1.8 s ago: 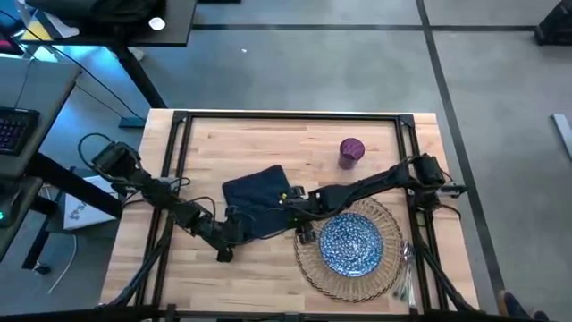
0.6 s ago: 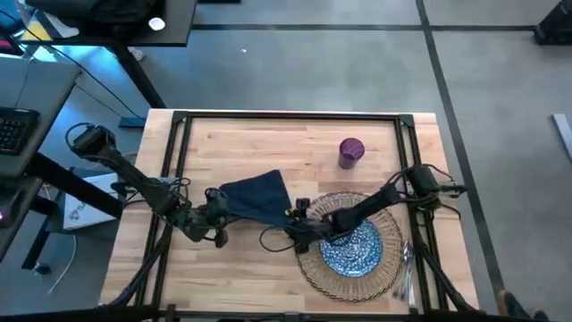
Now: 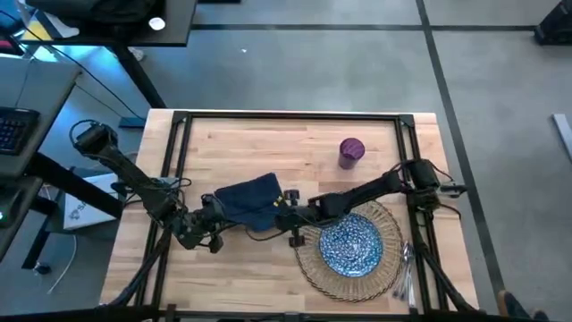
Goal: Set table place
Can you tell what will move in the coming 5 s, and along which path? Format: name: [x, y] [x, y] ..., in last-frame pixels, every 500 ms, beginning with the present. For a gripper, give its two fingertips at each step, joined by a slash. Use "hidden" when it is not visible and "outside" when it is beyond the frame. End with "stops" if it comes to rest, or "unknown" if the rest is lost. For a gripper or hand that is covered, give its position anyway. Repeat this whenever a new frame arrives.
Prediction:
dark blue cloth napkin: [249, 202] [252, 206] [252, 208] [249, 211] [246, 215] [244, 217] [240, 217] [238, 217] stops
left gripper: [227, 221]/[227, 224] [225, 210]/[225, 214] [224, 205]/[224, 209] [222, 209]/[222, 212] [220, 214]/[220, 218] [216, 219]/[216, 222] [213, 219]/[214, 222] [210, 219]/[211, 224] [215, 219]/[216, 225] [223, 219]/[224, 224] [227, 208]/[227, 213]
right gripper: [271, 220]/[272, 224] [271, 199]/[272, 203] [269, 191]/[270, 194] [266, 192]/[267, 196] [264, 195]/[265, 199] [263, 199]/[264, 203] [261, 199]/[262, 202] [256, 195]/[257, 199] [253, 197]/[254, 201] [252, 193]/[253, 197] [252, 201]/[253, 208]

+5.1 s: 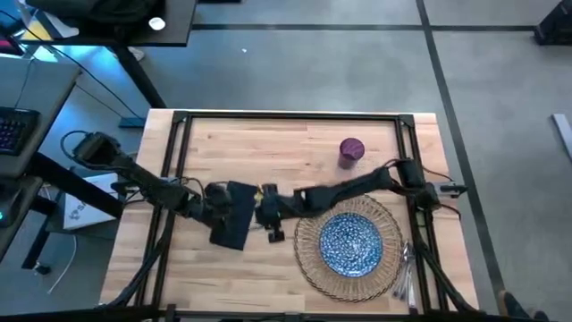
dark blue cloth napkin: [234, 216] [234, 206] [221, 207] [217, 211] stops
round wicker charger: [349, 247] [349, 247] [349, 247] [349, 247] [349, 247] [349, 247] [349, 247] [349, 247] [341, 239] [315, 222] [294, 212]
blue patterned plate: [350, 244] [350, 244] [350, 244] [350, 244] [350, 244] [350, 244] [350, 244] [350, 244] [342, 236] [316, 219] [295, 209]
left gripper: [228, 202]/[228, 207] [230, 195]/[230, 199] [218, 197]/[218, 200] [215, 198]/[215, 203] [232, 202]/[232, 206] [259, 206]/[259, 209] [283, 208]/[282, 212] [306, 211]/[305, 215] [309, 206]/[309, 209] [283, 193]/[283, 197] [264, 186]/[264, 190]
right gripper: [252, 210]/[254, 219] [273, 213]/[275, 223] [317, 202]/[320, 214] [347, 223]/[352, 235] [366, 234]/[372, 244] [370, 235]/[376, 245] [369, 234]/[376, 244] [368, 233]/[375, 244] [367, 232]/[374, 242] [352, 228]/[357, 236] [334, 219]/[338, 226]

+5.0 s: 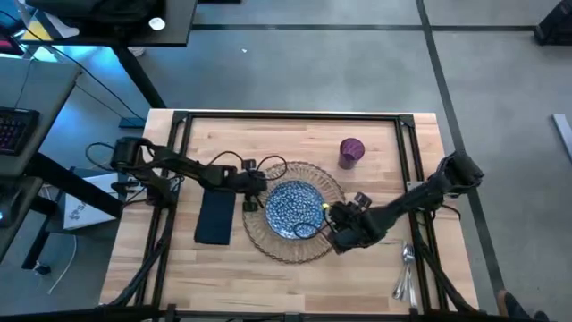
round wicker charger: [294, 212] [288, 208] [284, 206] [295, 207] [290, 206] stops
blue patterned plate: [295, 209] [289, 205] [285, 202] [296, 204] [291, 203] stops
silver spoon: [403, 268] [403, 268] [403, 268] [403, 268] [403, 268] [403, 268] [403, 268] [402, 269] [402, 269] hidden [371, 253]
silver table knife: [410, 276] [410, 276] [410, 276] [410, 276] [410, 276] [410, 276] [410, 276] [410, 276] [409, 276] hidden [378, 260]
silver fork: [406, 274] [406, 274] [406, 274] [406, 274] [406, 274] [406, 274] [406, 274] hidden hidden hidden [374, 254]
left gripper: [264, 186]/[264, 190] [257, 182]/[257, 186] [254, 182]/[253, 187] [266, 188]/[265, 192] [263, 189]/[262, 193] [261, 188]/[260, 194] [266, 191]/[265, 197] [266, 195]/[265, 201] [266, 197]/[265, 203] [266, 199]/[264, 205] [265, 204]/[263, 210]
right gripper: [334, 219]/[338, 226] [333, 215]/[337, 224] [338, 218]/[344, 228] [342, 222]/[348, 231] [354, 234]/[361, 242] [374, 256]/[385, 262] [389, 269]/[404, 274] [397, 270]/[406, 273] [392, 266]/[399, 268] [376, 255]/[383, 257] [370, 247]/[376, 249]

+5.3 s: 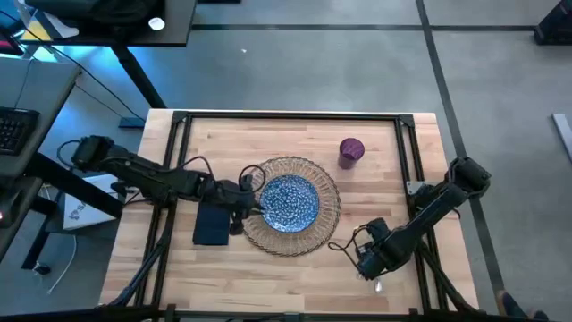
silver table knife: [375, 260] [374, 260] [374, 260] [391, 264] stops
left gripper: [265, 207]/[263, 214] [264, 211]/[262, 217] [264, 211]/[262, 217] [264, 212]/[262, 218] [264, 212]/[262, 218] [264, 212]/[262, 218] [264, 212]/[262, 218] [258, 217]/[256, 223] [252, 223]/[250, 230] [245, 229]/[243, 236] [255, 229]/[253, 237]
right gripper: [366, 245]/[372, 247] [363, 242]/[369, 244] [361, 241]/[368, 242] [360, 241]/[368, 242] [360, 241]/[368, 242] [362, 237]/[367, 239] [363, 235]/[368, 237] [345, 227]/[348, 229] [321, 217]/[323, 220] [297, 207]/[298, 210] [286, 206]/[286, 209]

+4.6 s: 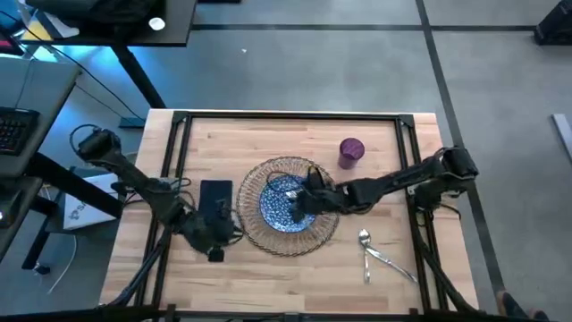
silver fork: hidden hidden hidden hidden hidden hidden hidden hidden [254, 211] [245, 211] [223, 211]
left gripper: [244, 230]/[241, 237] [258, 229]/[256, 236] [271, 228]/[270, 236] [285, 227]/[285, 235] [284, 218]/[282, 229] [284, 213]/[282, 225] [286, 214]/[284, 223] [287, 216]/[286, 221] [277, 216]/[276, 219] [258, 212]/[257, 215] [231, 208]/[230, 211]
right gripper: [292, 205]/[293, 208] [284, 206]/[285, 209] [276, 207]/[276, 210] [267, 207]/[267, 211] [263, 209]/[263, 213] [262, 209]/[262, 215] [264, 206]/[263, 217] [266, 203]/[265, 220] [275, 189]/[273, 209] [286, 184]/[280, 203] [284, 189]/[277, 206]

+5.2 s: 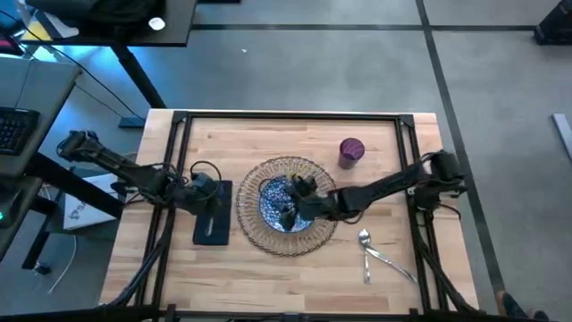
left gripper: [218, 206]/[217, 209] [212, 204]/[209, 206] [212, 203]/[209, 204] [214, 202]/[208, 204] [218, 198]/[211, 201] [240, 186]/[237, 193] [245, 189]/[245, 196] [247, 190]/[247, 198] [250, 194]/[250, 202] [253, 199]/[253, 206] [254, 199]/[254, 207]
right gripper: [280, 191]/[274, 207] [273, 196]/[266, 213] [270, 197]/[263, 215] [270, 198]/[263, 216] [271, 199]/[264, 216] [308, 209]/[304, 226] [351, 233]/[357, 243] [356, 238]/[367, 243] [356, 238]/[364, 241] [356, 239]/[361, 239] [355, 238]/[359, 238]

